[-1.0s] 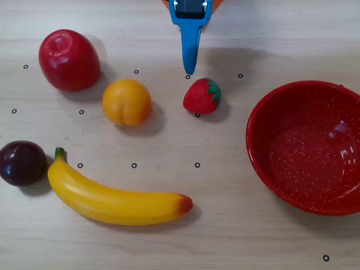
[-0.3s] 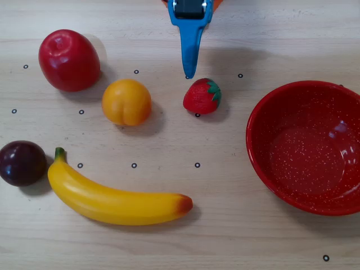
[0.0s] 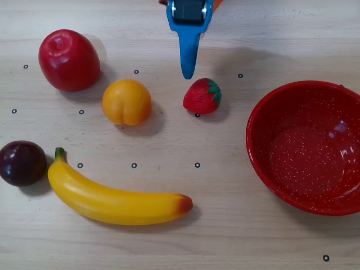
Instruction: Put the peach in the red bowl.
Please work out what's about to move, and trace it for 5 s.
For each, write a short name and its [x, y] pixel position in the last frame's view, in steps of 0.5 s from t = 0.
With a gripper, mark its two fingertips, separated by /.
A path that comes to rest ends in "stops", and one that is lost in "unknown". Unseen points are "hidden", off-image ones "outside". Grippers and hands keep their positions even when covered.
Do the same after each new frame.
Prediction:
blue gripper: [188, 79]/[188, 75] [168, 57]/[169, 55] [133, 65]/[134, 60] [114, 102]/[113, 76] [124, 119]/[116, 80] [128, 134]/[118, 83] [132, 148]/[120, 87] [133, 155]/[122, 90] [133, 158]/[123, 91] stops

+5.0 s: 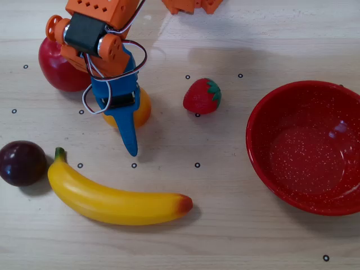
yellow-orange peach: [126, 106] [126, 107] [125, 110] [139, 92] [153, 74] [189, 65] [317, 91] [323, 97] [302, 168] [306, 172] [293, 164]
blue gripper: [134, 156]/[123, 93] [133, 147]/[122, 93] [129, 142]/[120, 94] [138, 125]/[134, 80] [147, 108]/[149, 67] [186, 99]/[183, 61] [344, 122]/[297, 86] [355, 123]/[302, 92] [351, 124]/[296, 96] [271, 93]/[265, 90] [214, 80]/[212, 77]

